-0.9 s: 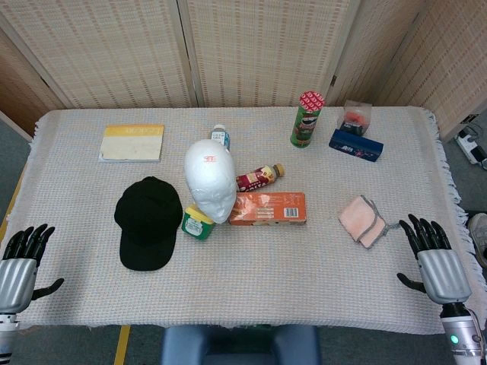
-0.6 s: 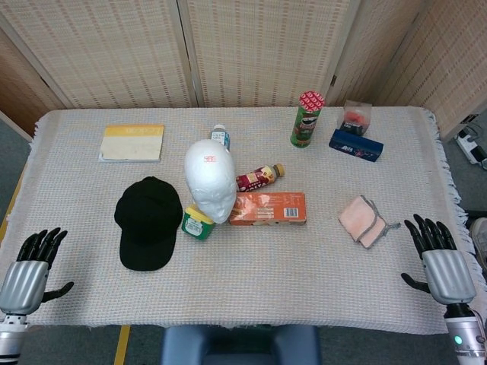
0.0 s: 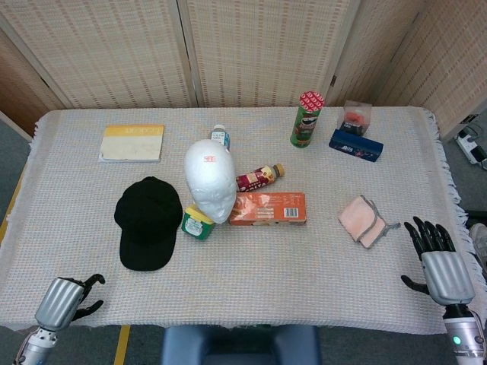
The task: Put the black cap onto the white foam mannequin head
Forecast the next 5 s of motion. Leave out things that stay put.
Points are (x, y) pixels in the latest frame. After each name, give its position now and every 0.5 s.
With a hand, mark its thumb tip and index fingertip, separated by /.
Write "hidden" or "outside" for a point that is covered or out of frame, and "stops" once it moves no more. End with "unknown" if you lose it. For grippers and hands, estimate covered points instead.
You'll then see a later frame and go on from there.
black baseball cap: (148, 223) (148, 223) (149, 222) (150, 219) (151, 211) (151, 206) (147, 198) (108, 148) (148, 126) (196, 146) (207, 181)
left robot hand: (102, 302)/(103, 282) (128, 285)/(133, 265) (134, 269)/(138, 252) (133, 261)/(132, 246) (130, 249)/(127, 239) (126, 243)/(122, 231) (119, 230)/(112, 220) (84, 191)/(74, 179) (119, 172)/(109, 162) (160, 187)/(152, 177) (174, 217)/(168, 207)
right robot hand: (402, 276)/(405, 223) (405, 278)/(409, 224) (406, 281)/(409, 226) (407, 282)/(409, 227) (405, 285)/(405, 231) (403, 287)/(403, 232) (403, 287)/(401, 233) (403, 287)/(402, 232) (407, 285)/(409, 229) stops

